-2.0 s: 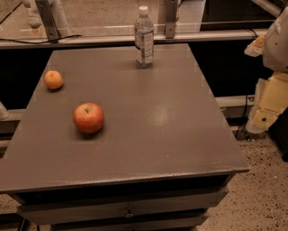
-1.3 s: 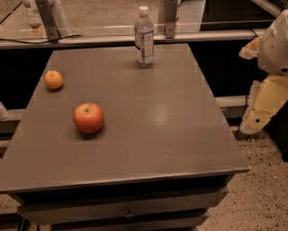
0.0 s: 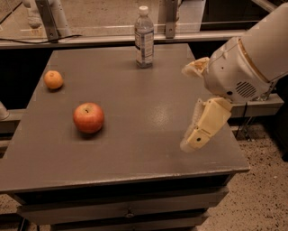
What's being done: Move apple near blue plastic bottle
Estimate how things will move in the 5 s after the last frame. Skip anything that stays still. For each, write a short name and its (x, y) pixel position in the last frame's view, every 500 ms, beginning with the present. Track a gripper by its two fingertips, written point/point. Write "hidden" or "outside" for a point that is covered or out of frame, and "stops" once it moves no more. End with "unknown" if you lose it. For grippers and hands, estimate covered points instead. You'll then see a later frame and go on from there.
red apple: (89, 118) (89, 118) (89, 118) (89, 118) (89, 118) (89, 118) (89, 118) (88, 117) (87, 115) (101, 103) (114, 91)
robot gripper: (185, 148)/(184, 71) (169, 151)/(173, 76) (142, 152)/(153, 81) (114, 153)/(130, 85) (90, 154)/(110, 89) (89, 150)/(108, 87) (85, 144)/(104, 83) (79, 140)/(96, 88) (74, 129)/(85, 98) (87, 115)/(98, 87) (100, 101)/(112, 75)

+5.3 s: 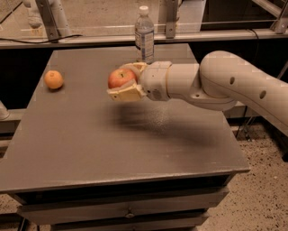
red apple: (123, 83) (126, 80) (132, 72) (142, 62) (149, 57) (153, 55) (156, 60) (158, 65) stops
robot gripper: (109, 92)/(121, 68) (112, 89)/(124, 65) (120, 80)/(131, 58) (130, 70)/(141, 49) (137, 65)/(149, 45) (141, 63)/(154, 43) (144, 66)/(157, 48) (146, 70)/(159, 53) (147, 72)/(160, 55) stops

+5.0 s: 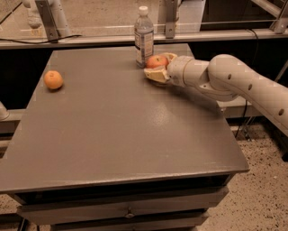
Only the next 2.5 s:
robot gripper: (145, 71)/(159, 55) (144, 75)/(165, 53) (142, 79)/(171, 51) (145, 79)/(179, 45) (155, 69)/(192, 31) (178, 65)/(216, 22)

